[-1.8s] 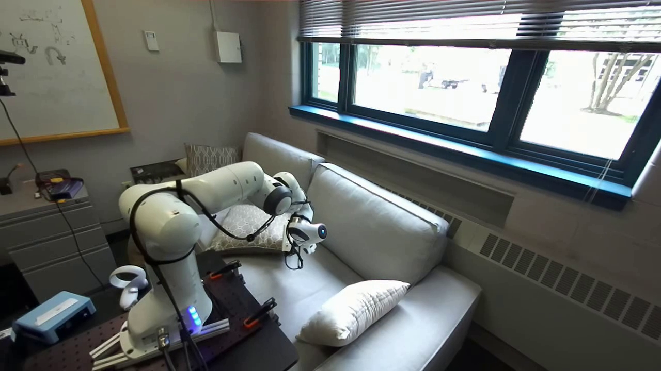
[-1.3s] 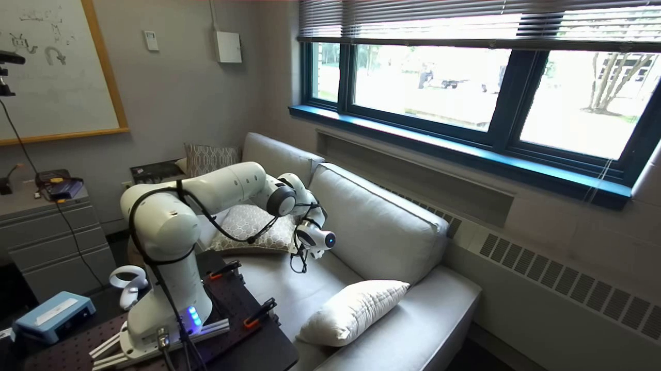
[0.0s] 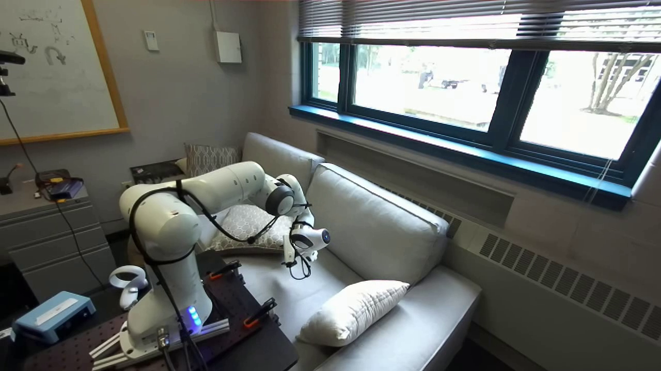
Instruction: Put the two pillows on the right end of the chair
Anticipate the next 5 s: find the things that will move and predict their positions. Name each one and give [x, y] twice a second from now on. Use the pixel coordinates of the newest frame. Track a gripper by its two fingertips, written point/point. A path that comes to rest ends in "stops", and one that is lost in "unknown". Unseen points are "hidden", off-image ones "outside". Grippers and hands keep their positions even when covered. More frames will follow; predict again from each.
gripper: [283, 264]/[282, 248] [278, 259]/[277, 244] [279, 255]/[277, 239] [276, 250]/[274, 241] [276, 246]/[275, 245] [282, 249]/[281, 248] [301, 260]/[300, 260] [304, 258]/[301, 253] [302, 250]/[294, 238] stops

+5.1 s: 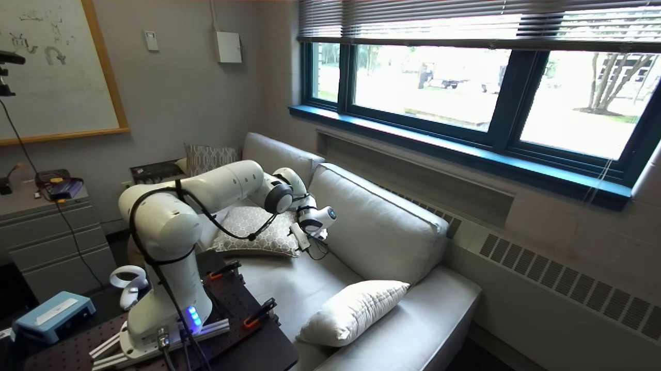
gripper: [297, 250]/[289, 236] [291, 248]/[285, 235] [282, 254]/[276, 242] [278, 257]/[272, 244] [282, 251]/[278, 237] [286, 244]/[287, 229] [286, 245]/[287, 230] [282, 250]/[282, 234] [276, 251]/[275, 235] [268, 250]/[266, 242] [267, 248]/[267, 247]

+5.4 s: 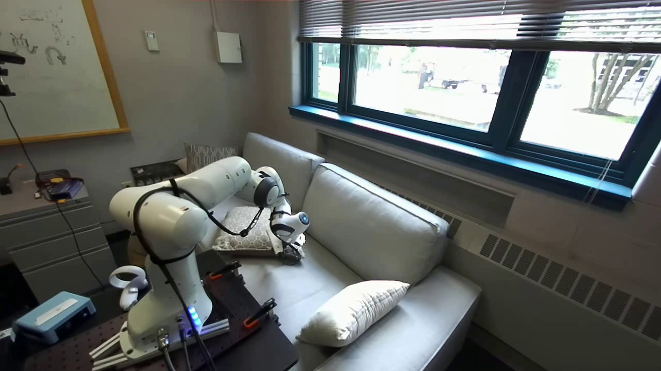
gripper: [274, 249]/[274, 249] [308, 262]/[308, 261] [319, 266]/[318, 258] [301, 252]/[298, 237] [290, 244]/[285, 230] [306, 258]/[301, 244] [302, 255]/[298, 241] [297, 253]/[293, 238] [301, 256]/[297, 241] [295, 250]/[294, 234] [286, 250]/[286, 235]

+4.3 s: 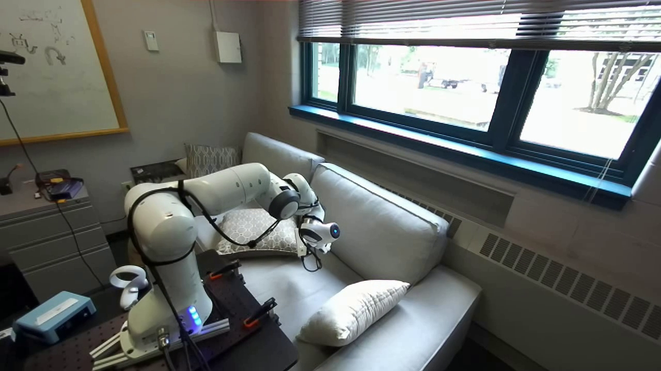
gripper: [300, 253]/[297, 238] [288, 249]/[288, 233] [282, 250]/[283, 234] [280, 252]/[282, 238] [269, 248]/[270, 235] [263, 244]/[262, 231] [263, 242]/[262, 236] [264, 239]/[264, 238] [269, 239]/[269, 239] [270, 241]/[270, 241] [268, 222]/[267, 221]

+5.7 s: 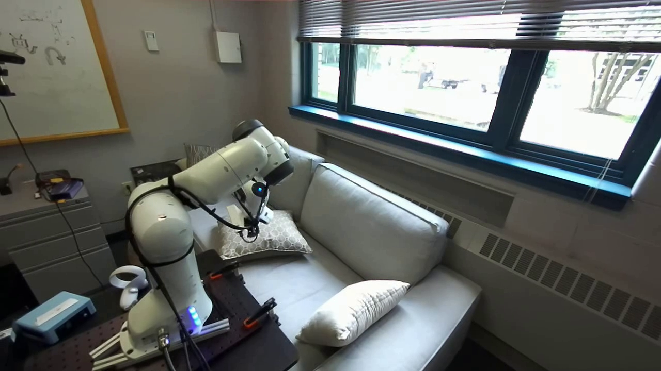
grey patterned pillow: [262, 234] [262, 234] [262, 234] [262, 234] [262, 234] [262, 234] [260, 233] [259, 233] [255, 233] [250, 234] [246, 236]
gripper: [250, 234]/[247, 225] [236, 265]/[231, 250] [237, 260]/[235, 244] [256, 253]/[255, 238] [258, 254]/[257, 239] [263, 256]/[261, 241] [246, 254]/[243, 239] [244, 250]/[242, 242] [236, 244]/[236, 243] [214, 236]/[214, 236] [201, 225]/[201, 225]

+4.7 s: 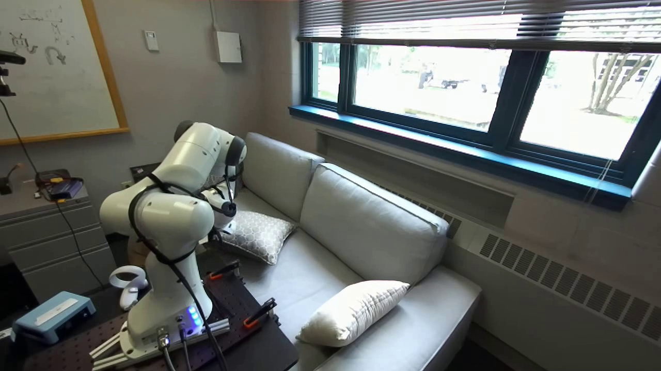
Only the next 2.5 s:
gripper: [207, 233]/[207, 233] [192, 222]/[192, 222] [189, 230]/[184, 221] [203, 227]/[194, 212] stops

